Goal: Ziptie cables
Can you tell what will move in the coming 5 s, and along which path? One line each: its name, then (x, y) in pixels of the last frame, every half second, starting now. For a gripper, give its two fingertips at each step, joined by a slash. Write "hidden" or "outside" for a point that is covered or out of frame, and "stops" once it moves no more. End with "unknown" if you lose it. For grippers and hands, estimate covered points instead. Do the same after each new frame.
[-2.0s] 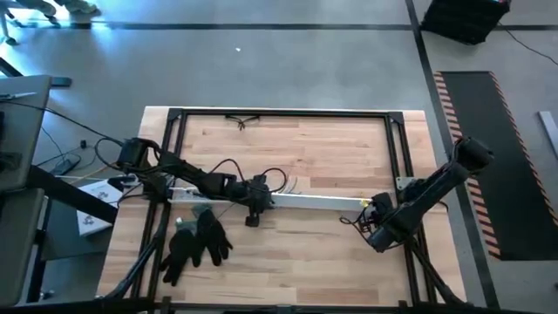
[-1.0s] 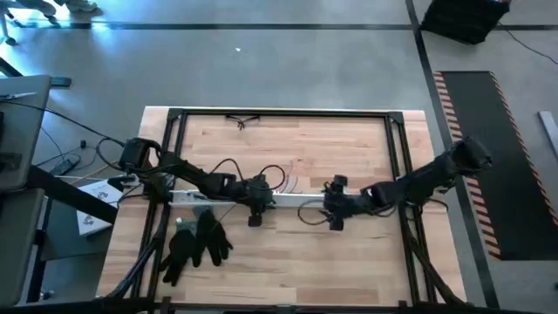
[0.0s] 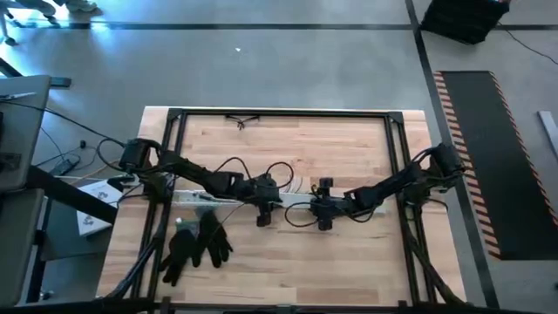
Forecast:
smooth white cable duct: (332, 202) (339, 201) (344, 201) (347, 204) (347, 205) (347, 204) (344, 205) (342, 206) stops
right gripper: (313, 208)/(314, 193) (319, 207)/(320, 193) (324, 207)/(325, 193) (324, 209)/(325, 195) (324, 208)/(325, 195) (323, 208)/(325, 194) (322, 210)/(323, 196) stops

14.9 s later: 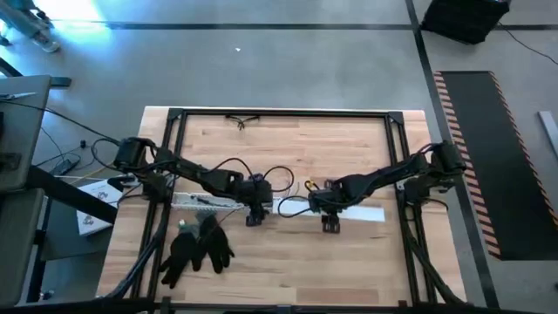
right gripper: (316, 215)/(317, 201) (315, 215)/(316, 201) (314, 215)/(315, 201) (314, 215)/(315, 201) (315, 216)/(316, 202) (323, 217)/(325, 203) (332, 218)/(334, 204) (339, 219)/(341, 205) stops

